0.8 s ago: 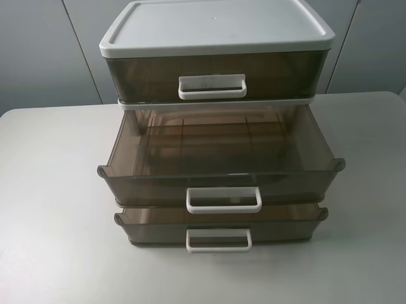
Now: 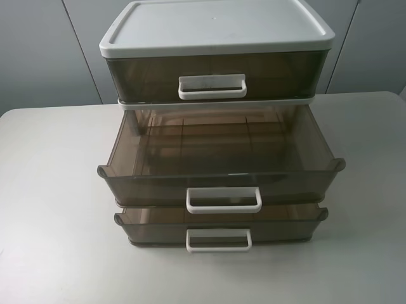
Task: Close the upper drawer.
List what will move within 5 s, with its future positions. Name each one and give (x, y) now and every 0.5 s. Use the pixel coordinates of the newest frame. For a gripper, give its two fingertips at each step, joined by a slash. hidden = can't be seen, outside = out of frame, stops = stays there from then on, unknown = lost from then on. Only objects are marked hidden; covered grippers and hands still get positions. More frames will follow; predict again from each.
translucent brown drawer with white handle: (219, 155) (219, 155) (219, 155) (219, 155) (219, 155) (219, 152) (218, 137) (217, 127) (217, 121) (217, 116) (217, 115)
black robot gripper: outside outside outside outside (262, 303)/(280, 303) (224, 295)/(236, 296) (225, 253)/(234, 259) (221, 227)/(227, 235) (213, 211)/(218, 219) (206, 197)/(211, 205) (205, 196)/(209, 203)

